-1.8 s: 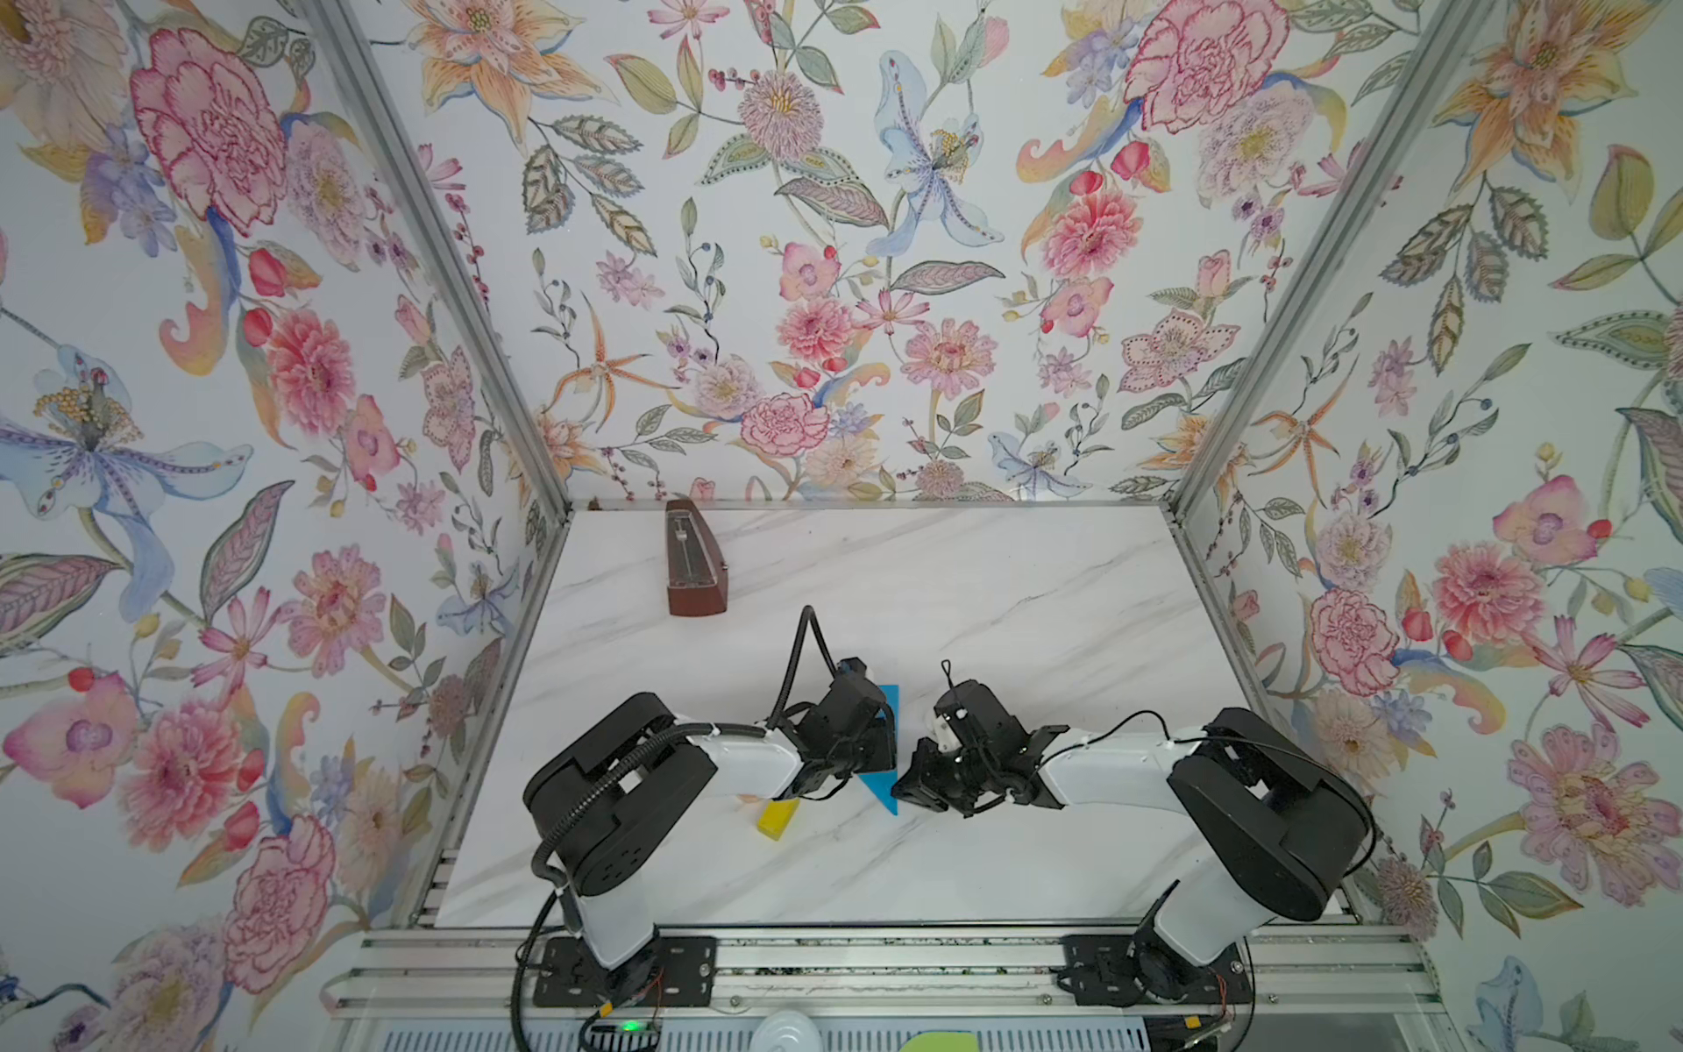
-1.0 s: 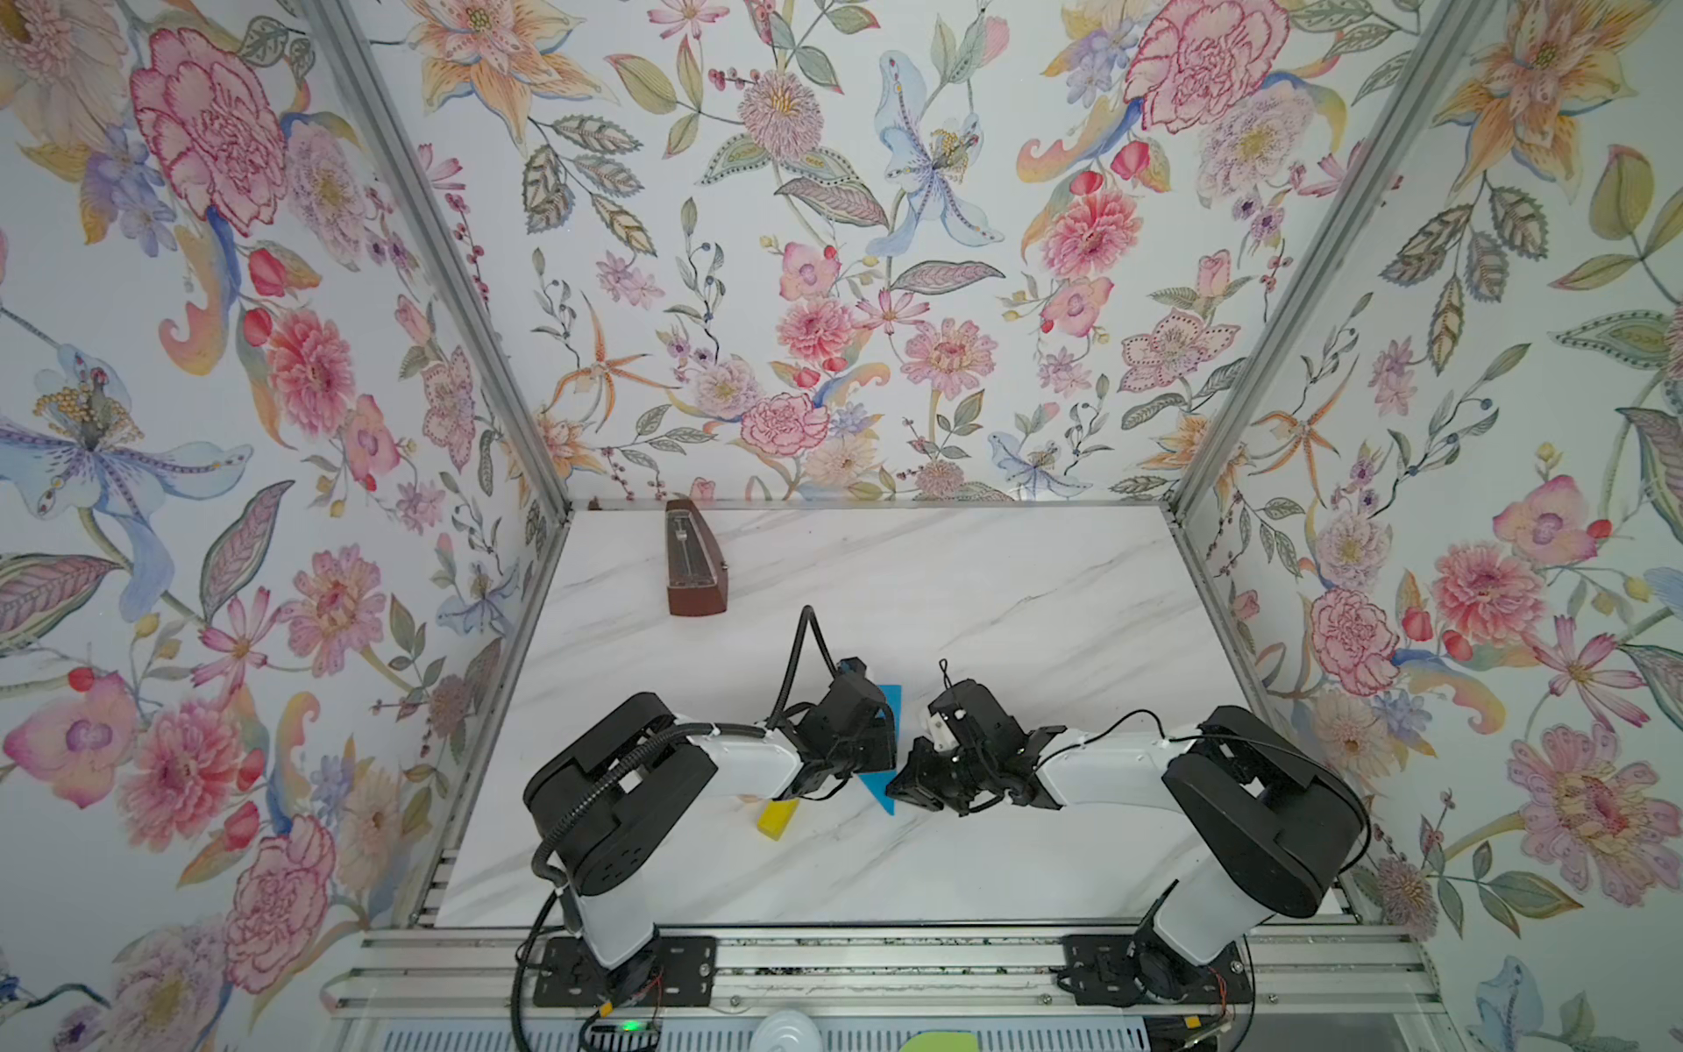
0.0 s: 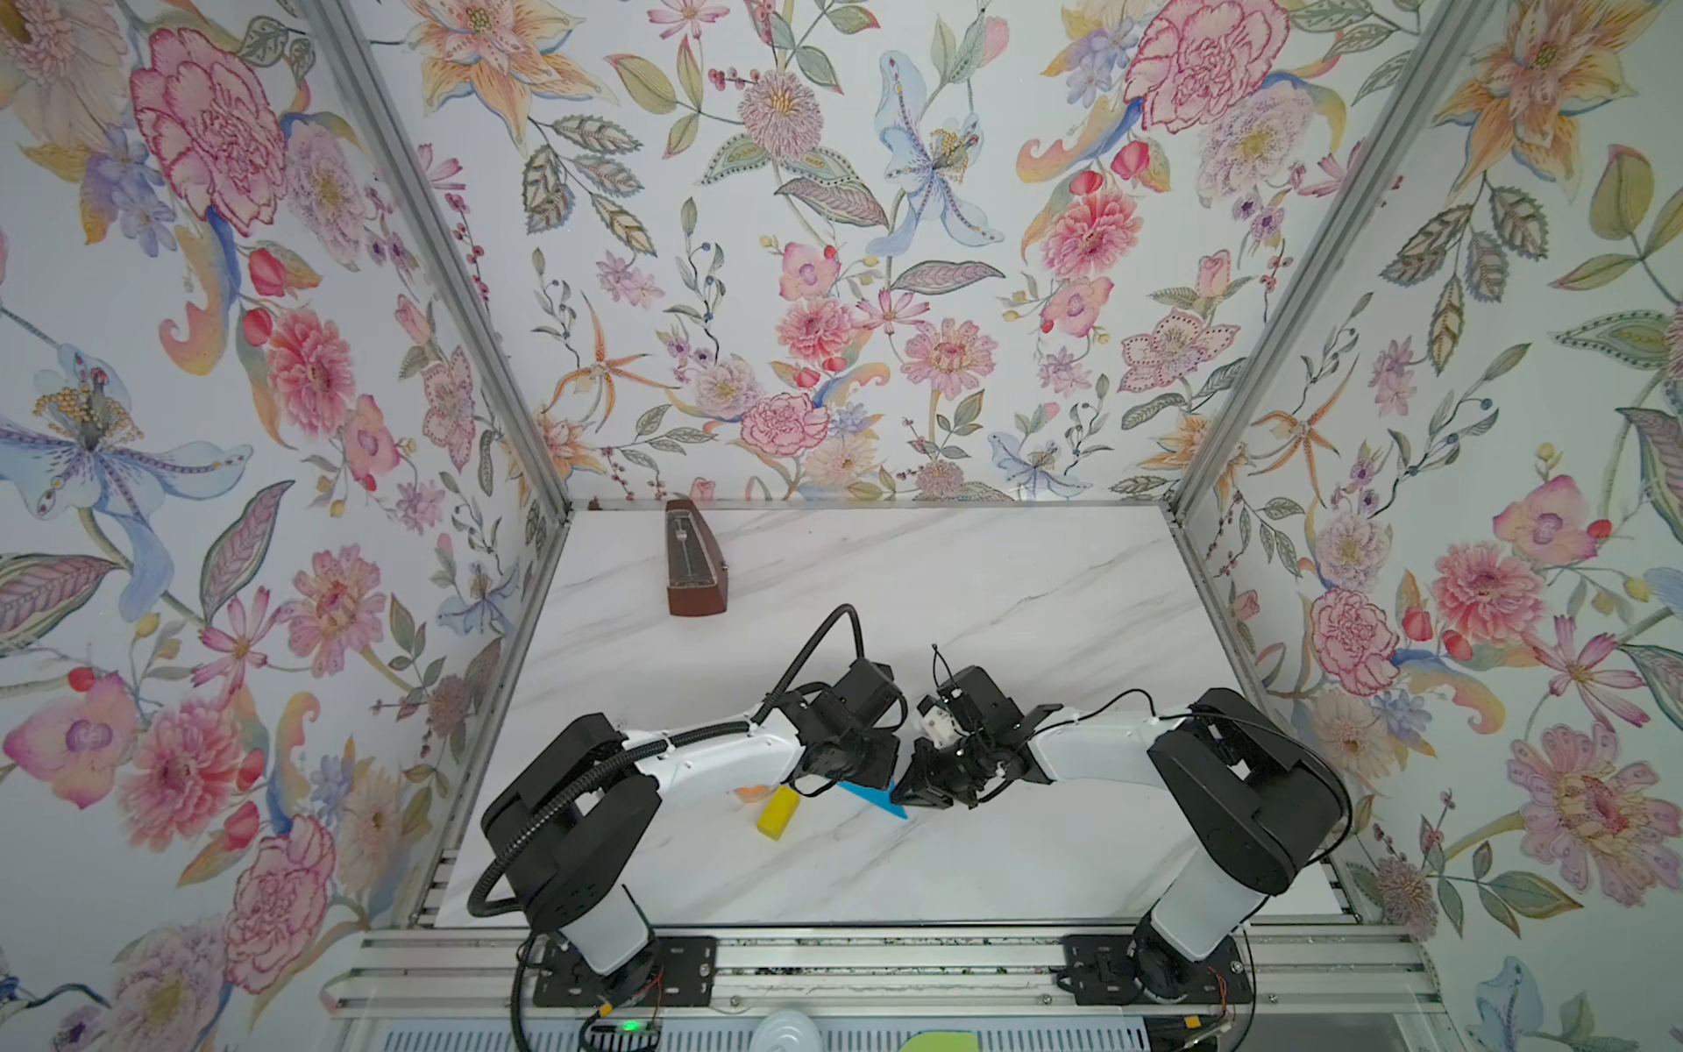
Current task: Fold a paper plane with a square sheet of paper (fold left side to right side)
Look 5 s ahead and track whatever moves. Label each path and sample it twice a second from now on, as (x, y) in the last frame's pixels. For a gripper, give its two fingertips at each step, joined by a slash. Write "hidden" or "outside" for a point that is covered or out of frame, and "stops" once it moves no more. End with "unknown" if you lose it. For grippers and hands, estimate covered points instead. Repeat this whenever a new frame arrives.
left gripper: (881, 786)/(889, 778) (891, 799)/(899, 791) (880, 790)/(888, 784) (869, 779)/(877, 774) (856, 771)/(864, 765) (844, 759)/(852, 753) (831, 744)/(839, 737) (818, 729)/(826, 722) (800, 723)/(808, 715) (788, 730)/(796, 721) (823, 756)/(830, 747)
right gripper: (897, 802)/(891, 797) (897, 802)/(891, 797) (897, 802)/(891, 797) (897, 802)/(891, 797) (897, 802)/(891, 797) (897, 802)/(891, 797) (897, 802)/(891, 797) (897, 802)/(891, 797) (900, 802)/(896, 797) (905, 798)/(900, 791) (924, 777)/(914, 764)

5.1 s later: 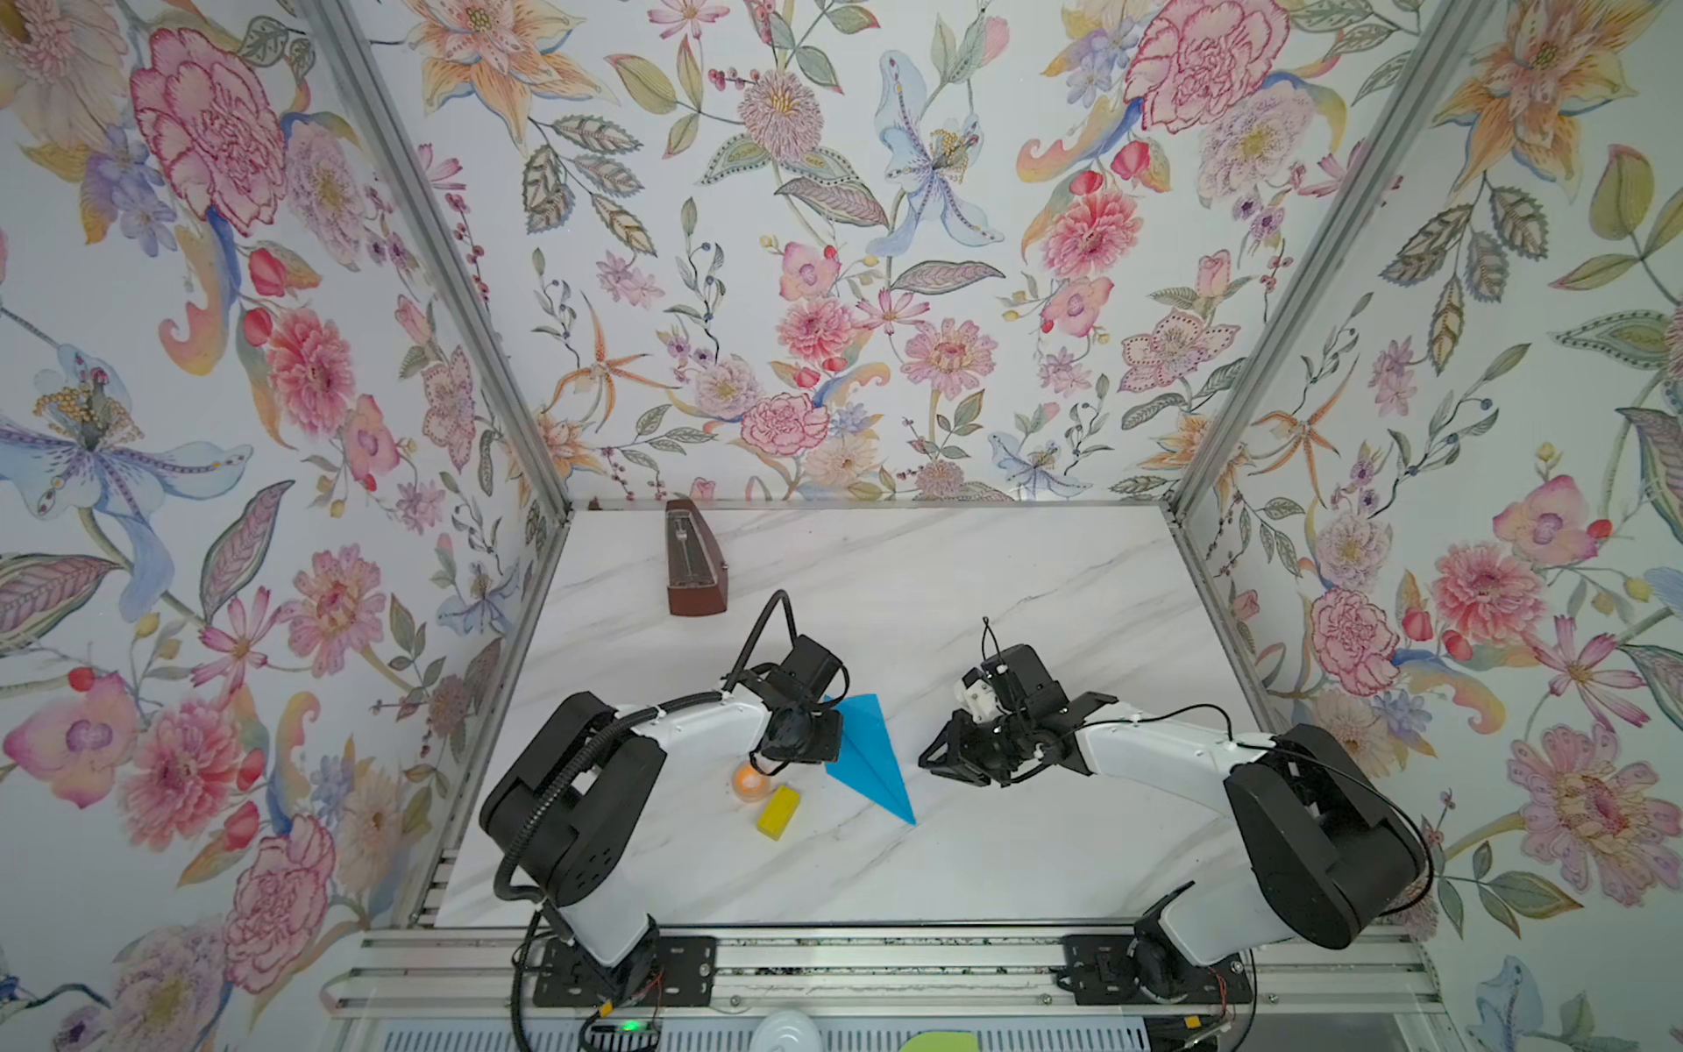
blue paper sheet: (860, 755) (884, 747) (884, 747) (884, 747) (899, 732) (913, 718) (968, 739) (913, 763) (911, 758) (900, 755) (876, 755)
left gripper: (828, 760)/(836, 752) (857, 739)/(865, 731) (881, 744)/(889, 736) (878, 755)/(886, 747) (869, 738)/(877, 728) (860, 723)/(868, 710) (797, 721)/(810, 679) (802, 729)/(815, 694) (837, 752)/(851, 722) (858, 771)/(873, 747) (860, 786)/(873, 765)
right gripper: (928, 773)/(918, 760) (949, 781)/(939, 765) (934, 760)/(920, 744) (918, 742)/(907, 723) (923, 728)/(915, 715) (928, 715)/(923, 707) (963, 739)/(963, 729) (910, 755)/(907, 747) (935, 789)/(932, 781) (933, 812)/(929, 804) (891, 815)/(886, 807)

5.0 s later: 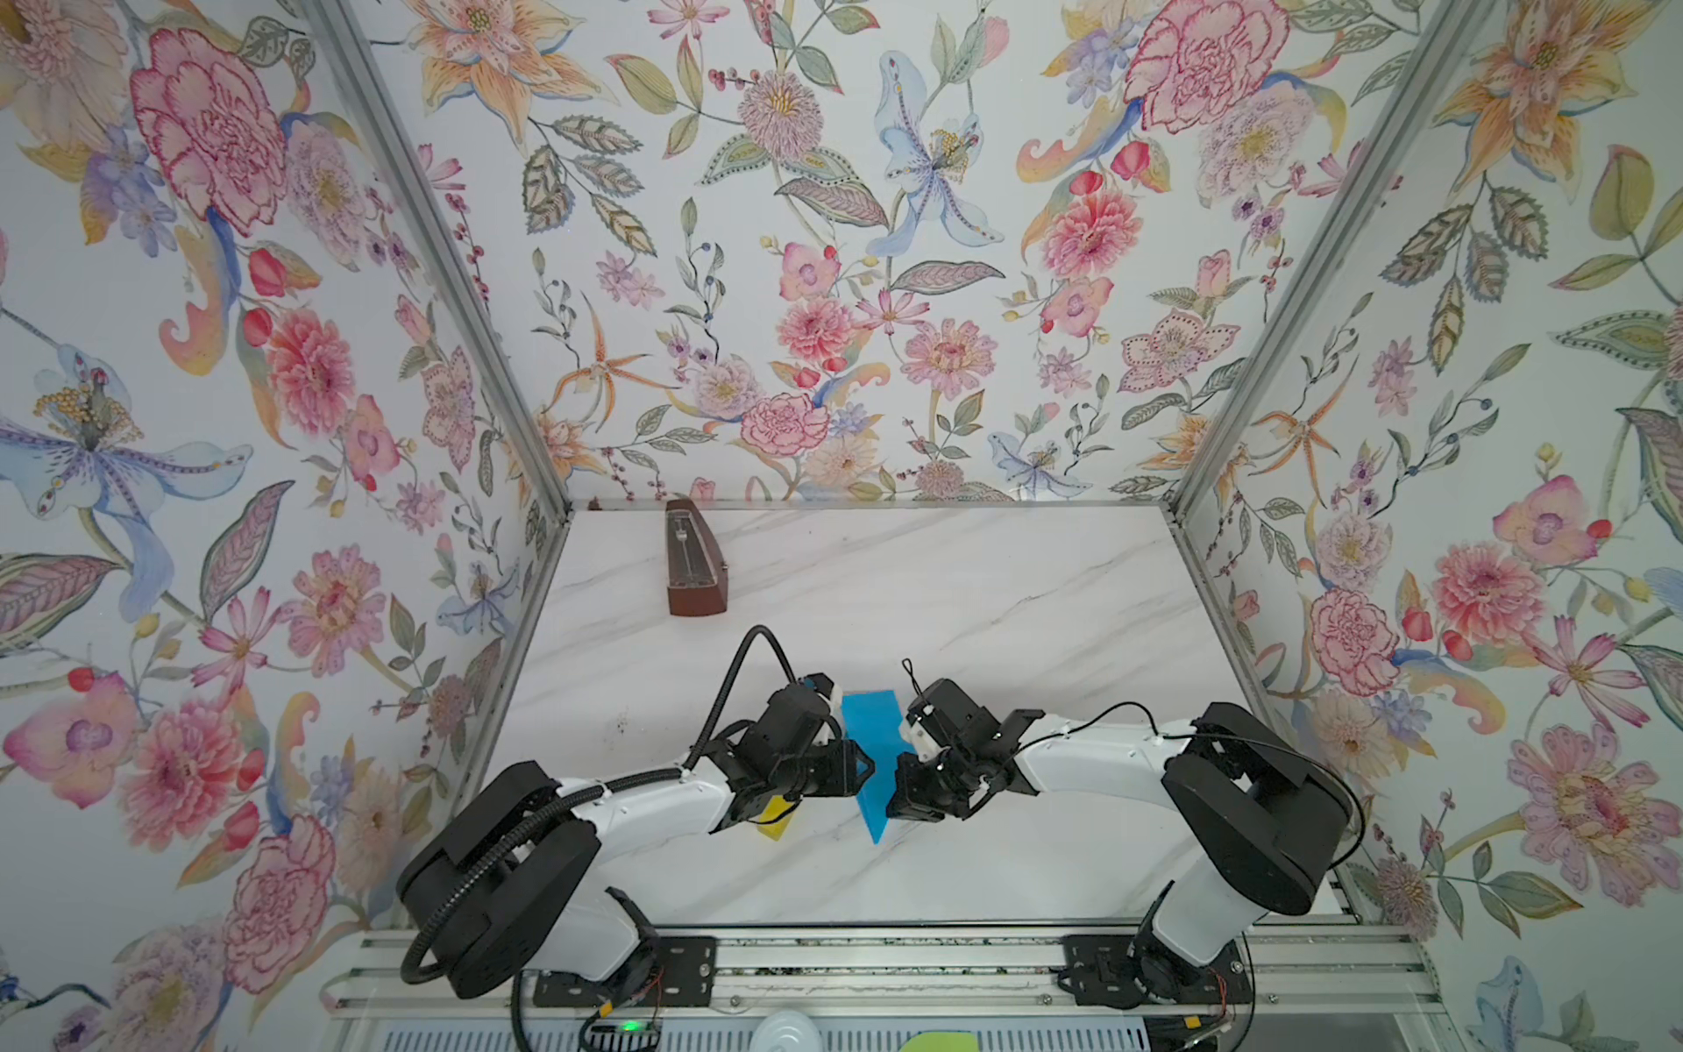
blue paper sheet: (876, 755) (876, 755) (876, 755) (886, 753) (902, 757) stops
left gripper: (860, 786)/(873, 765) (855, 791)/(866, 770) (850, 796)/(859, 775) (858, 792)/(866, 773) (877, 785)/(883, 773) (883, 784)/(888, 773) (892, 786)/(897, 775) stops
right gripper: (891, 815)/(886, 807) (891, 815)/(886, 807) (891, 815)/(886, 807) (909, 791)/(901, 782) (936, 772)/(930, 762) (946, 768)/(940, 757) (936, 766)/(931, 757) (925, 763)/(920, 755) (917, 760)/(911, 752) stops

